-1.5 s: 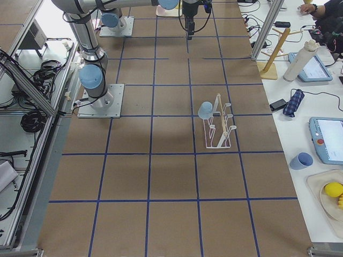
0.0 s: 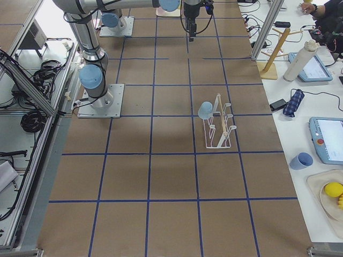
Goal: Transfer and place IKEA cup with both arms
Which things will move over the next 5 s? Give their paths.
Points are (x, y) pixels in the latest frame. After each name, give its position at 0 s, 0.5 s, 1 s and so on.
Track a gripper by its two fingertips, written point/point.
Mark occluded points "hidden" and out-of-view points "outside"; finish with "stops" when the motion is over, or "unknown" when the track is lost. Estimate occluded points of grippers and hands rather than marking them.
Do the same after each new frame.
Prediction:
robot's right gripper: (189, 31)/(191, 42) (200, 43)/(204, 54) (209, 66)/(212, 77) (208, 82)/(213, 94) (206, 91)/(216, 102) (205, 96)/(216, 106) (203, 99)/(213, 109) (203, 100)/(213, 111) (203, 102)/(213, 112) (204, 104)/(211, 111) (205, 99)/(213, 107)

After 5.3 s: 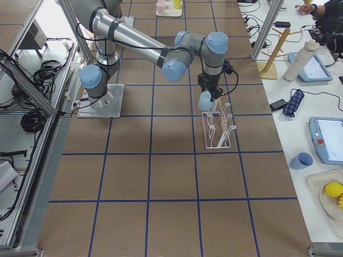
light blue cup: (205, 101) (202, 81) hidden hidden hidden hidden hidden hidden hidden hidden hidden
robot's left gripper: outside outside outside outside outside (185, 5)/outside (186, 7)/outside (185, 7)/outside (183, 8)/outside (184, 9)/outside (186, 7)/outside
robot's right gripper: (204, 93)/(212, 100) (200, 75)/(208, 82) (198, 52)/(205, 61) (198, 27)/(203, 38) (196, 1)/(198, 14) outside/(188, 3) outside/(187, 1) outside/(188, 1) outside/(189, 3) stops

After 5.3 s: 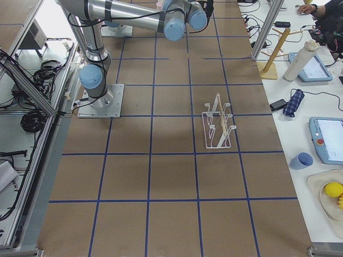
robot's left gripper: (186, 7)/outside (187, 5)/outside (186, 2)/(186, 2) (186, 2)/(186, 2) (182, 7)/(182, 7) (177, 9)/(177, 9) (177, 4)/(177, 4) (180, 2)/(180, 2) (179, 3)/(179, 3) (179, 5)/(179, 5) (178, 6)/(178, 6)
robot's right gripper: outside/(190, 6) outside/(190, 6) outside/(190, 7) outside/(193, 12) (194, 4)/(192, 21) (188, 25)/(188, 40) (195, 35)/(197, 46) (199, 34)/(201, 45) (196, 36)/(198, 46) stops

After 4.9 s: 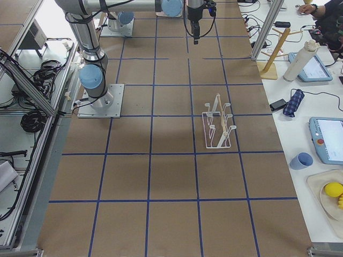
robot's left gripper: (178, 6)/(178, 6) (178, 5)/(179, 6) outside/(180, 4) outside outside outside outside stops

